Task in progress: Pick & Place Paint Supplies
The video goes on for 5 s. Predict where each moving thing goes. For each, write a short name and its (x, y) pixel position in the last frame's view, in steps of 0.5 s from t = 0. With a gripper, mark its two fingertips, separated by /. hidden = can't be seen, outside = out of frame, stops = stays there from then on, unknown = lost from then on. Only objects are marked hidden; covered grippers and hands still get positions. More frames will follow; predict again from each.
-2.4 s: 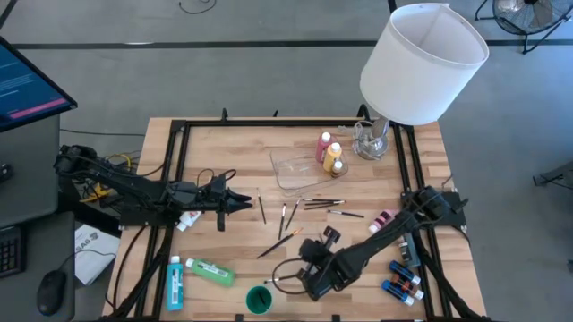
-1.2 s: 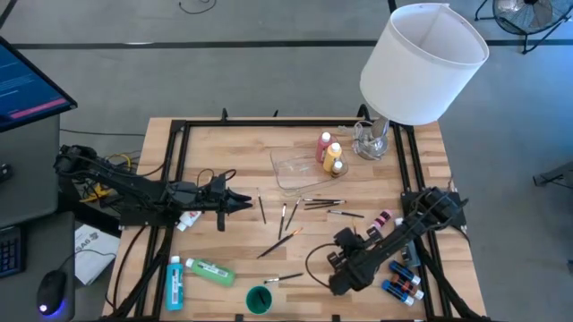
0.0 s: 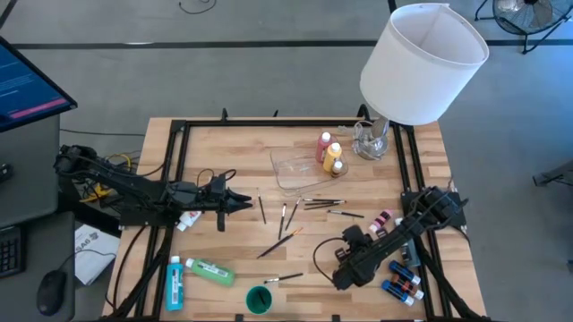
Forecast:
thin paintbrush with dark red handle: hidden hidden hidden (328, 256) (323, 258) (327, 244) (325, 232) (318, 224) stops
robot's right gripper: (362, 236)/(362, 236) (352, 236)/(352, 236) (336, 242)/(336, 242) (331, 280)/(331, 280) (336, 272)/(336, 272) (338, 248)/(338, 248) (325, 248)/(325, 248) (298, 272)/(298, 272) (294, 278)/(294, 278) (295, 261)/(295, 261) (289, 254)/(289, 254)

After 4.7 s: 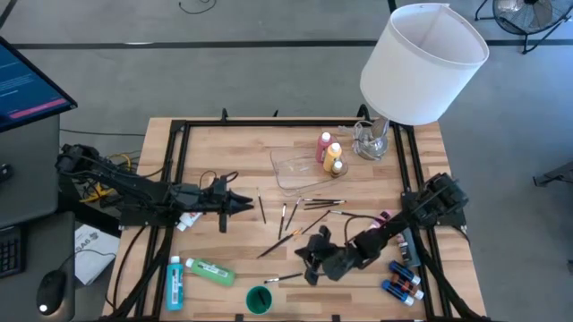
robot's left gripper: (253, 203)/(253, 203) (253, 204)/(253, 204) (253, 206)/(253, 206) (252, 213)/(252, 213) (213, 269)/(213, 269) (242, 234)/(242, 234) (248, 225)/(248, 225) (248, 225)/(248, 225) (248, 223)/(248, 224) (253, 216)/(253, 216) (257, 210)/(257, 210)
robot's right gripper: (295, 252)/(295, 252) (287, 250)/(287, 250) (286, 247)/(286, 247) (285, 250)/(285, 250) (285, 250)/(285, 250) (286, 250)/(286, 250) (284, 244)/(284, 244) (286, 247)/(286, 247) (288, 258)/(288, 258) (296, 254)/(296, 254) (308, 226)/(308, 226)

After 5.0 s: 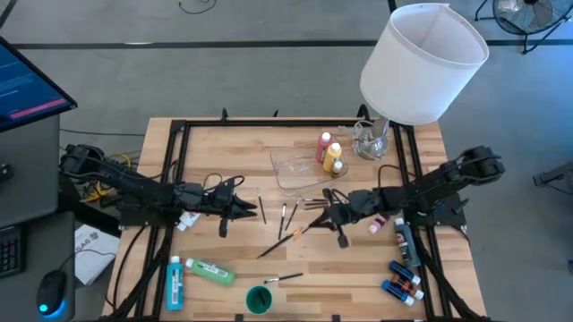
robot's left gripper: (257, 210)/(257, 210) (258, 191)/(258, 191) (258, 187)/(258, 187) stops
robot's right gripper: (308, 226)/(308, 226) (306, 207)/(306, 207) (313, 233)/(311, 229) (308, 243)/(304, 238) (303, 244)/(299, 240) (300, 238)/(297, 235) (301, 241)/(298, 237) (301, 242)/(299, 239) (300, 239)/(300, 239) (296, 240)/(296, 240) (291, 236)/(291, 236)

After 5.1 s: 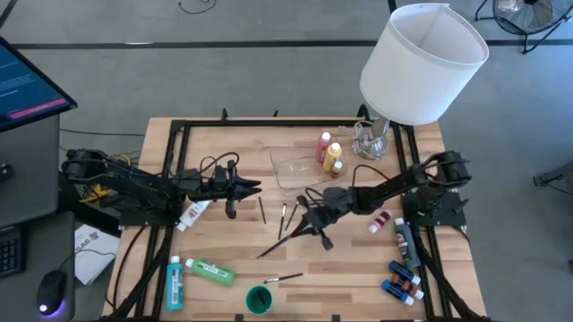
robot's left gripper: (261, 186)/(261, 186) (261, 184)/(261, 184) (261, 184)/(261, 184) (251, 182)/(251, 182) (246, 194)/(246, 194) (238, 209)/(238, 209) stops
robot's right gripper: (290, 236)/(290, 236) (289, 248)/(289, 248) (272, 280)/(272, 280) (271, 297)/(271, 297) (269, 313)/(269, 313) outside (253, 313)/(253, 313) (251, 313)/(251, 313) (253, 319)/(253, 319) (252, 309)/(252, 309) (251, 313)/(249, 311)

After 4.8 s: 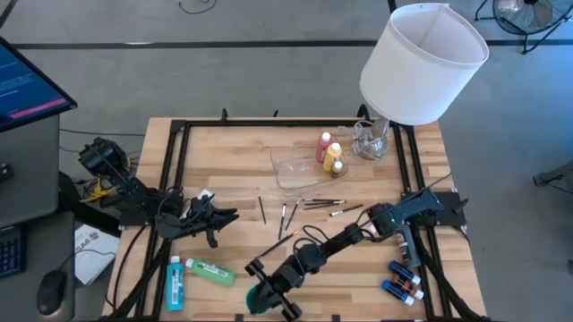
robot's left gripper: (237, 213)/(237, 213) (237, 212)/(237, 213) (237, 213)/(237, 213) (237, 213)/(237, 213) (239, 223)/(239, 223) (241, 229)/(241, 229) (241, 228)/(241, 228) (243, 218)/(243, 218) (249, 198)/(249, 198) (254, 193)/(254, 193) (255, 194)/(255, 194)
robot's right gripper: (250, 312)/(250, 312) (251, 314)/(248, 310) (250, 312)/(247, 308) (250, 299)/(247, 295) (260, 313)/(255, 311) outside (303, 302)/(300, 298) (308, 274)/(306, 270) (314, 254)/(312, 250) (310, 256)/(308, 252) (307, 245)/(306, 241)

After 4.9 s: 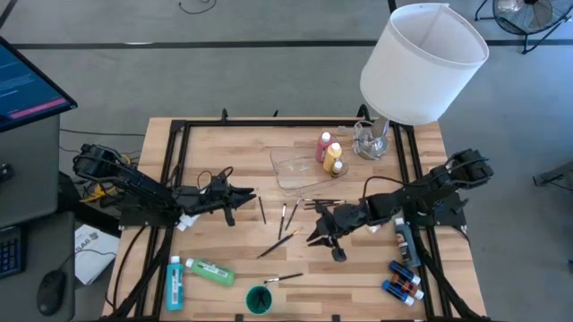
robot's left gripper: (255, 192)/(255, 193) (255, 196)/(255, 196) (255, 194)/(255, 195) (258, 222)/(258, 222) (259, 238)/(259, 238) (262, 241)/(262, 241) (259, 245)/(259, 245) (259, 244)/(259, 244) (261, 248)/(261, 248) stops
robot's right gripper: (307, 245)/(306, 242) (306, 256)/(305, 252) (296, 271)/(294, 268) (295, 263)/(293, 260) (296, 255)/(295, 252) (297, 243)/(297, 243) (297, 236)/(297, 236) (300, 231)/(300, 231) (299, 225)/(299, 225) (291, 226)/(291, 226) (286, 223)/(286, 223)

